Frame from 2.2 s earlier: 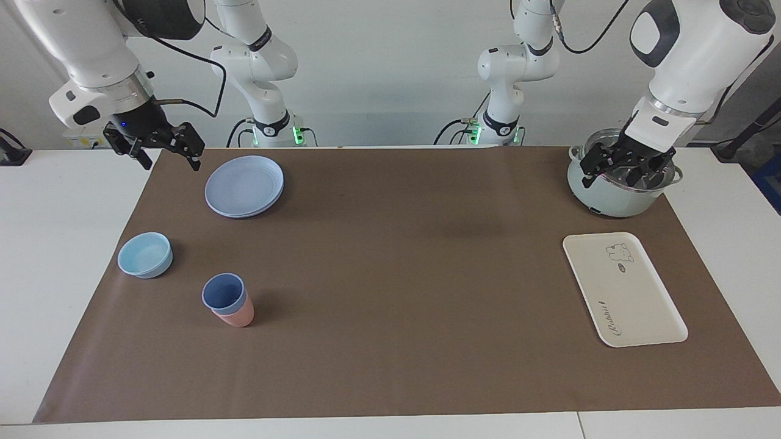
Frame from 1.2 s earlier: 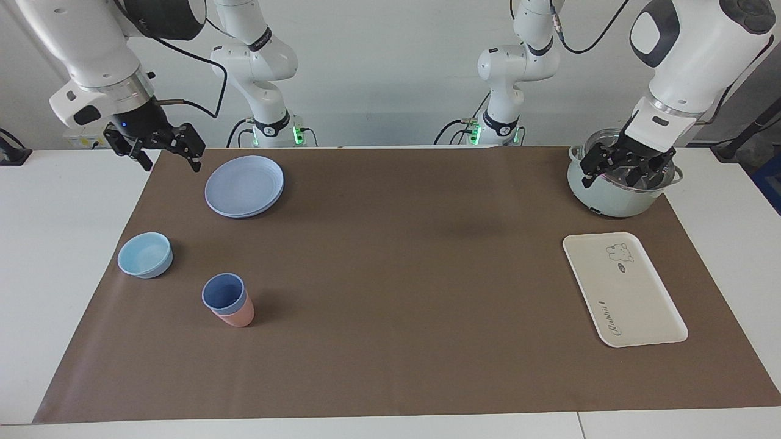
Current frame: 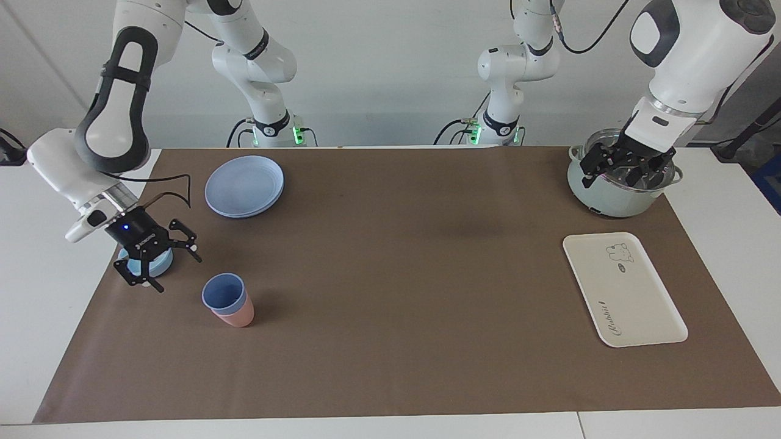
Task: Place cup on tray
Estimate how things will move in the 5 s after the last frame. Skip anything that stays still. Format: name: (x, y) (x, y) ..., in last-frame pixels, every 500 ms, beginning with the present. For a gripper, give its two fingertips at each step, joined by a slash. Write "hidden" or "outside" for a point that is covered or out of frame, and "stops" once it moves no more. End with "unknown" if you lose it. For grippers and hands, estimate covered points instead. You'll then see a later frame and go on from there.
blue cup: (227, 298) (227, 298) (228, 297) (231, 296) (233, 295) (235, 295) (249, 287) (261, 271) (328, 234) (349, 221) (348, 222)
pink cup: (231, 304) (231, 304) (232, 304) (234, 303) (237, 303) (238, 303) (252, 296) (260, 277) (321, 238) (336, 226) (334, 226)
robot's left gripper: (588, 184)/(629, 183) (588, 184)/(629, 183) (588, 184)/(629, 183) (588, 184)/(629, 183) (588, 184)/(629, 183) (588, 184)/(629, 183) (587, 185)/(628, 183) (548, 191)/(582, 195) (438, 197)/(464, 200) (373, 212)/(394, 214) (363, 212)/(375, 213)
robot's right gripper: (170, 298)/(205, 270) (191, 313)/(222, 285) (203, 317)/(233, 289) (212, 314)/(241, 286) (227, 316)/(256, 287) (226, 318)/(252, 294) (242, 309)/(270, 284) (262, 282)/(290, 257) (312, 252)/(335, 227) (329, 239)/(349, 216) (327, 240)/(347, 216)

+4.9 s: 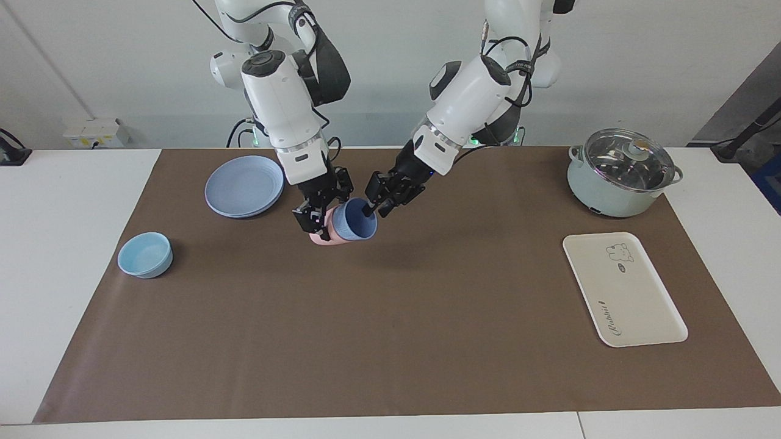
blue cup: (348, 222) (349, 220) (355, 216) (379, 218) (492, 233) (613, 249) (644, 259) (639, 268) stops
pink cup: (334, 226) (334, 226) (334, 226) (335, 226) (322, 236) (285, 266) (247, 297) (226, 315) stops
robot's left gripper: (365, 213)/(380, 214) (366, 214)/(369, 214) (372, 210)/(374, 211) (420, 217)/(421, 217) (551, 227)/(552, 227) (660, 238)/(662, 238) (667, 252)/(668, 252) (659, 260)/(661, 259) (654, 261)/(657, 261) (649, 262)/(668, 257) (629, 252)/(659, 251)
robot's right gripper: (327, 240)/(347, 217) (325, 240)/(345, 216) (325, 238)/(345, 215) (325, 239)/(345, 215) (307, 248)/(330, 225) (278, 283)/(306, 257) (233, 313)/(264, 289) (212, 329)/(243, 306) (214, 327)/(243, 305) (212, 326)/(245, 300) (203, 321)/(239, 295)

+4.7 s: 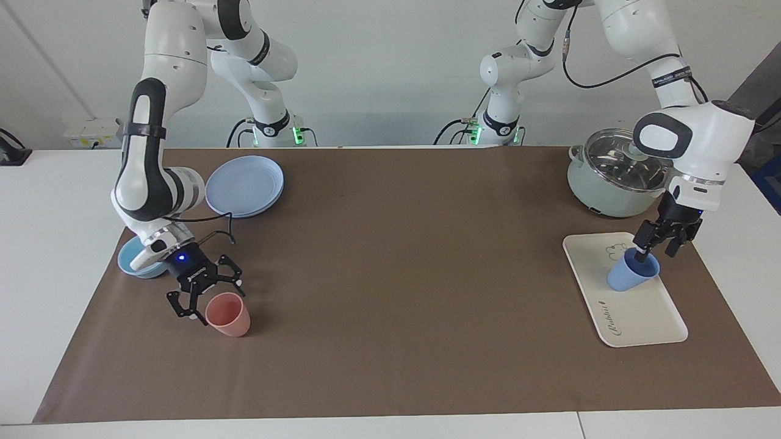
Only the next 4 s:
robot's left gripper: (642, 261)/(670, 255) (617, 244)/(649, 243) (579, 224)/(616, 223) (581, 203)/(623, 201) (589, 190)/(631, 188) (590, 188)/(632, 186) (598, 188)/(639, 185) stops
robot's right gripper: (209, 325)/(244, 299) (199, 315)/(236, 289) (193, 300)/(232, 274) (184, 273)/(226, 249) (167, 226)/(212, 214) (151, 180)/(196, 177) (143, 148)/(190, 147) (155, 167)/(202, 165) (162, 161)/(209, 159)

